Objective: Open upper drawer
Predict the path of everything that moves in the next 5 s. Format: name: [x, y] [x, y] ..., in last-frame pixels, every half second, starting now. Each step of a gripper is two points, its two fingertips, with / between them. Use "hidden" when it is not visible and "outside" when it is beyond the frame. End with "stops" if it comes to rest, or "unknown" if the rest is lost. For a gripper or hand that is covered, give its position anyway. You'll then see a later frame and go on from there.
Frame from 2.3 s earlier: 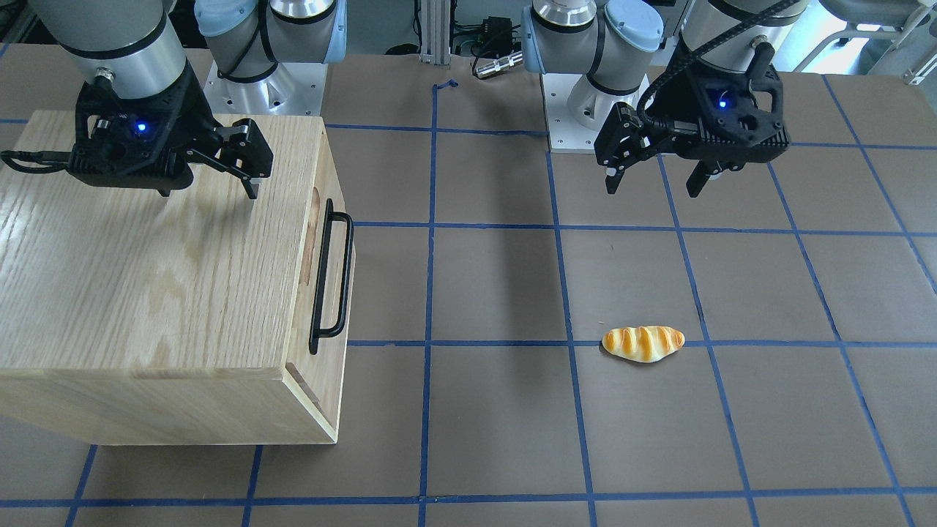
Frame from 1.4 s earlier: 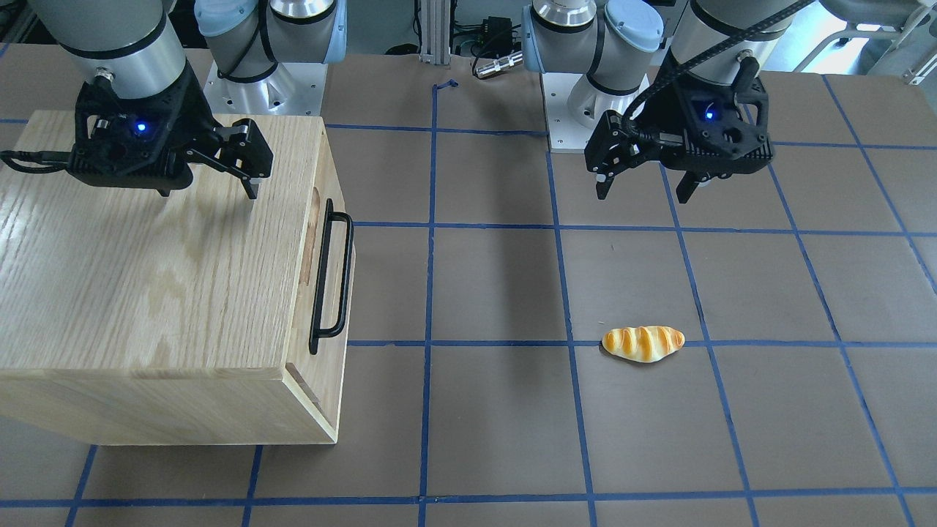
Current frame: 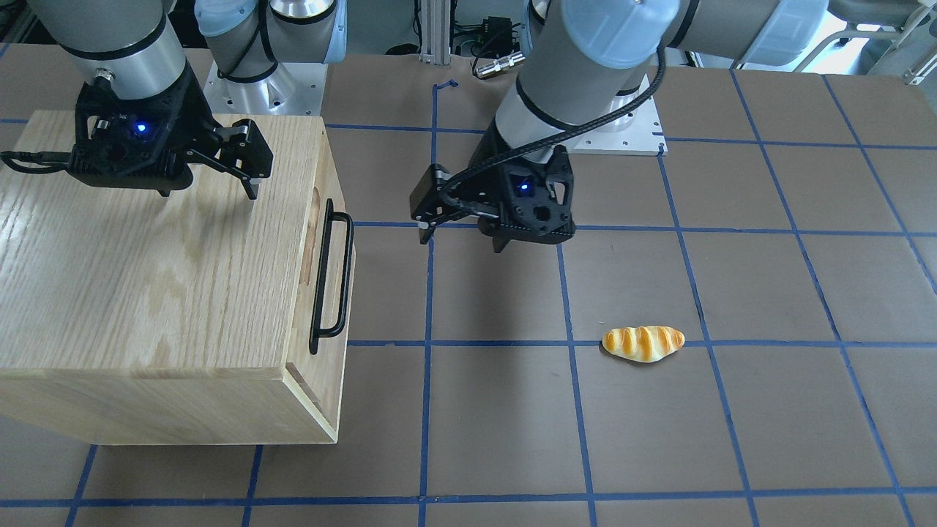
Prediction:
wooden drawer with black handle: [209, 266] [209, 266] [209, 266] [209, 266] [209, 266] [213, 266] [218, 266] [226, 266] [236, 266] [257, 266] [281, 266]
robot's left gripper: [492, 249]/[424, 242] [423, 261]/[357, 257] [411, 268]/[347, 265] [406, 273]/[343, 272] [397, 272]/[334, 269] [399, 273]/[336, 270] [404, 277]/[341, 272] [415, 282]/[352, 274] [427, 283]/[364, 272] [449, 283]/[386, 271] [485, 282]/[423, 269]

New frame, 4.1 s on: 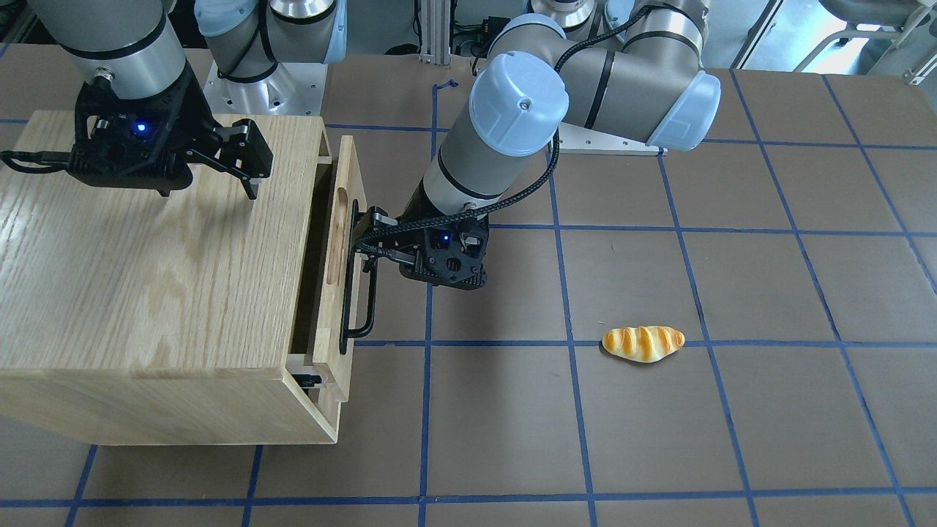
wooden drawer with black handle: [237, 266] [261, 266] [285, 266] [302, 266] [302, 266] [302, 266] [304, 266] [306, 266] [307, 266] [322, 266] [348, 266]
robot's left gripper: [430, 283]/[366, 271] [454, 284]/[391, 272] [491, 281]/[428, 269] [512, 278]/[450, 267] [511, 275]/[449, 264] [495, 275]/[434, 265] [496, 276]/[435, 265] [500, 276]/[439, 265] [498, 277]/[437, 265] [508, 277]/[448, 262] [530, 277]/[470, 263]

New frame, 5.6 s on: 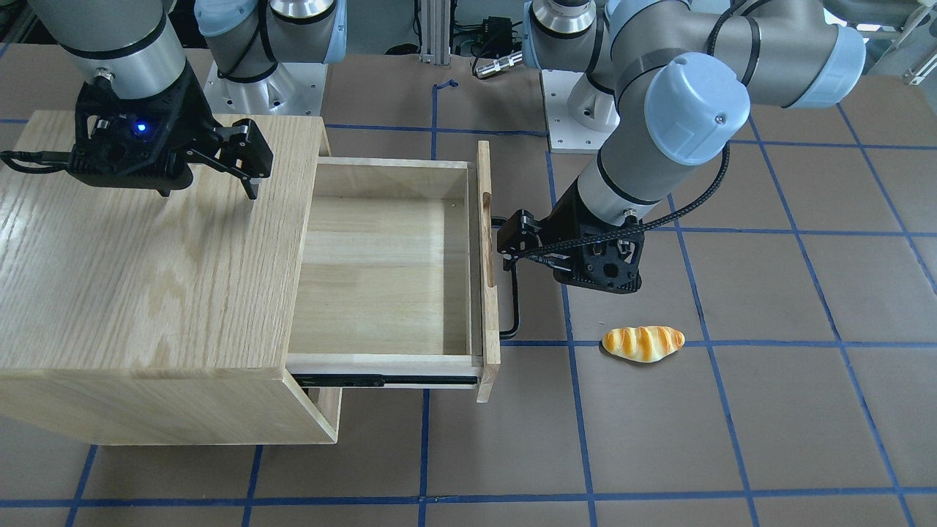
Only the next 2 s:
robot's left gripper: [568, 278]/[507, 267] [591, 253]/[527, 243] [688, 194]/[614, 188] [709, 186]/[633, 182] [710, 191]/[634, 188]

